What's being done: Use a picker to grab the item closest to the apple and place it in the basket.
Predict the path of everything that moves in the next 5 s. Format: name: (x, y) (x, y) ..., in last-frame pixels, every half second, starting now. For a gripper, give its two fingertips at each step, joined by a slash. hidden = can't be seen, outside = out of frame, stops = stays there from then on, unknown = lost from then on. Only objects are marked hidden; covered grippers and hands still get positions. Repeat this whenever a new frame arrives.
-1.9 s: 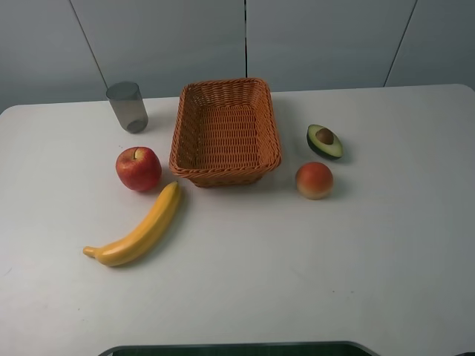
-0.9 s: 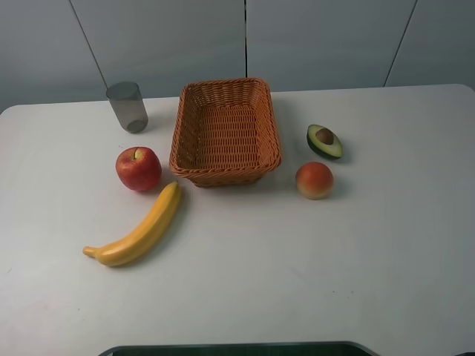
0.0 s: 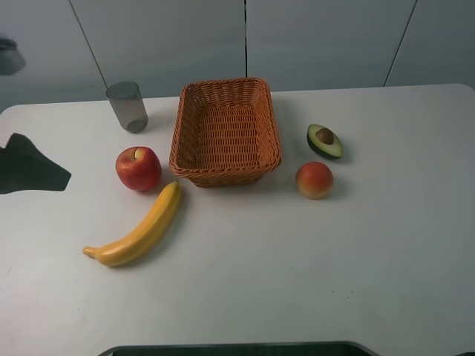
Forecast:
yellow banana: (141, 232) (141, 232) (141, 232) (141, 232) (141, 232) (139, 232) (140, 231) (117, 219) (140, 163) (189, 132) (216, 124)
black robot gripper: (63, 188)/(22, 172) (133, 221)/(96, 201) (156, 235)/(120, 214) (161, 249)/(125, 226) (158, 243)/(132, 226) (156, 242)/(134, 227) (157, 241)/(135, 226) (139, 230)/(117, 213) (163, 170)/(138, 154) (209, 127)/(183, 123) (234, 108)/(205, 112)

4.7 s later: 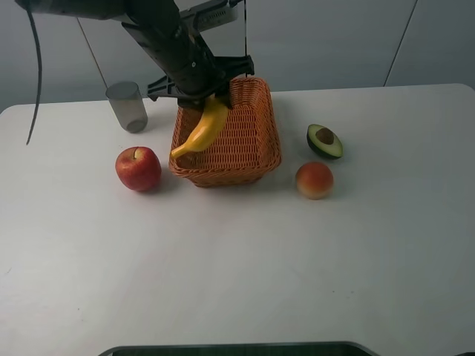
yellow banana: (211, 119) (219, 129) (228, 139) (233, 138) stops
black robot gripper: (229, 108)/(203, 110) (238, 109)/(206, 114) (247, 111)/(210, 119) (242, 101)/(199, 111) (198, 84)/(145, 83) (140, 82)/(78, 82) (39, 86)/(6, 86) outside outside outside outside

